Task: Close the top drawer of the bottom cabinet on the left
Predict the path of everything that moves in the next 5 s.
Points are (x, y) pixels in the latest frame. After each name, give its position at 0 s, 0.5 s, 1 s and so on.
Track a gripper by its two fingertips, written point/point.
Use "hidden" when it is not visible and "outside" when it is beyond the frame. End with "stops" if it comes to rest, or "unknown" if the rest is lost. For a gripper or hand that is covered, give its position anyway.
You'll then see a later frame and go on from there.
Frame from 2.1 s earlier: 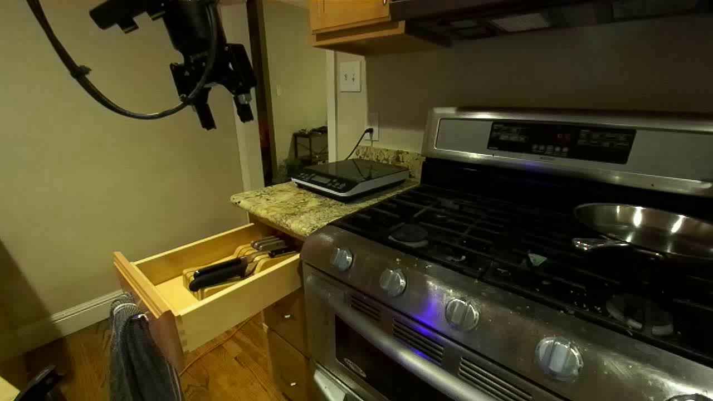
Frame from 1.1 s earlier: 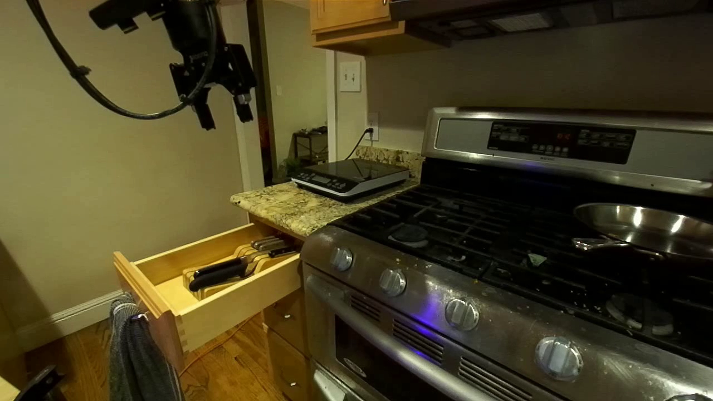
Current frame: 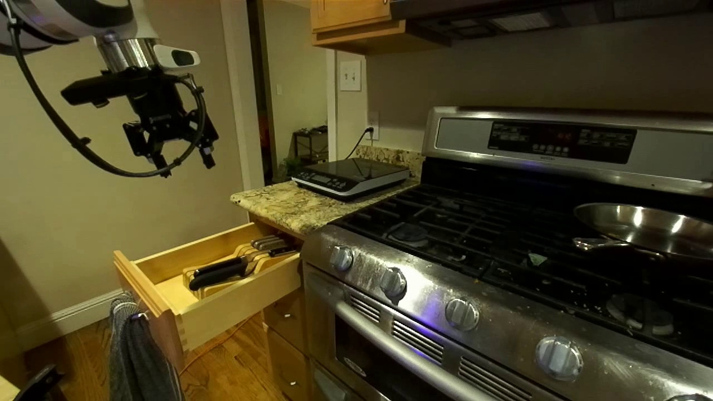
wooden drawer: (209, 283) (209, 283) (209, 283) (209, 283) (209, 283) (209, 283) (210, 283) (215, 281) (230, 275) (263, 262) (283, 253)
gray towel: (143, 372) (143, 372) (143, 372) (143, 372) (143, 372) (143, 372) (143, 372) (148, 369) (165, 361) (206, 344) (232, 334)
wooden knife block with knives: (236, 267) (236, 267) (236, 267) (236, 267) (236, 267) (236, 267) (237, 267) (241, 266) (254, 261) (284, 249) (302, 242)
gripper: (210, 168)/(169, 175) (204, 175)/(162, 183) (197, 186)/(154, 196) (167, 222)/(122, 234) (157, 232)/(110, 246) (158, 237)/(112, 253) (155, 258)/(108, 273) (165, 255)/(122, 272) (187, 247)/(150, 265) (226, 243)/(195, 261) (245, 240)/(217, 258)

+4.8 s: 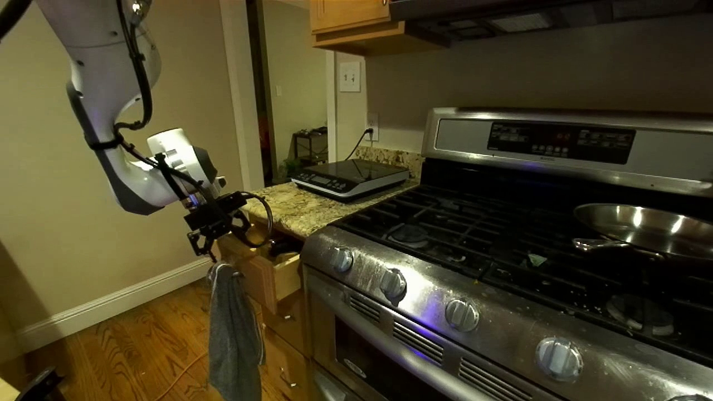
wooden drawer: (284, 253) (281, 254) (278, 255) (278, 255) (279, 255) (280, 254) (286, 252) (296, 248) (305, 244) (300, 246) (297, 247)
gray towel: (234, 333) (230, 335) (227, 336) (229, 336) (230, 335) (230, 334) (238, 331) (252, 325) (263, 320) (257, 322) (254, 323)
gripper: (246, 243)/(217, 260) (228, 230)/(199, 248) (181, 210)/(148, 232) (161, 250)/(133, 260) (176, 265)/(171, 266) (205, 260)/(203, 260) (233, 256)/(231, 256) (256, 248)/(254, 248) (244, 251)/(243, 251) (195, 248)/(176, 251) (176, 260)/(173, 260)

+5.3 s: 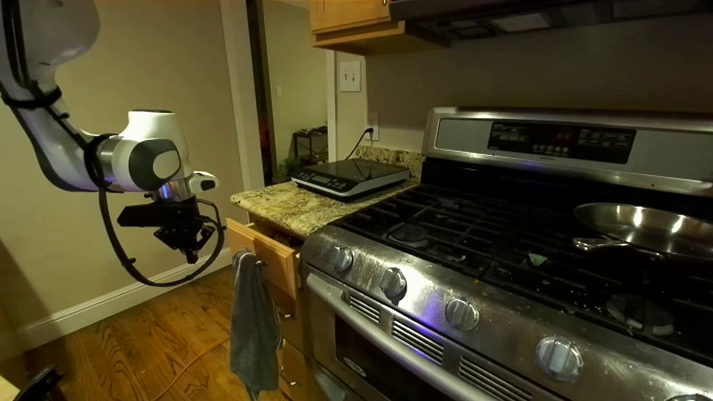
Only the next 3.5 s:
gripper: (195, 261)/(193, 261) (216, 261)/(209, 261) (221, 260)/(206, 261) (254, 259)/(238, 257) (260, 252)/(254, 250) (258, 238)/(243, 234) (230, 231)/(203, 225) (215, 239)/(186, 232)

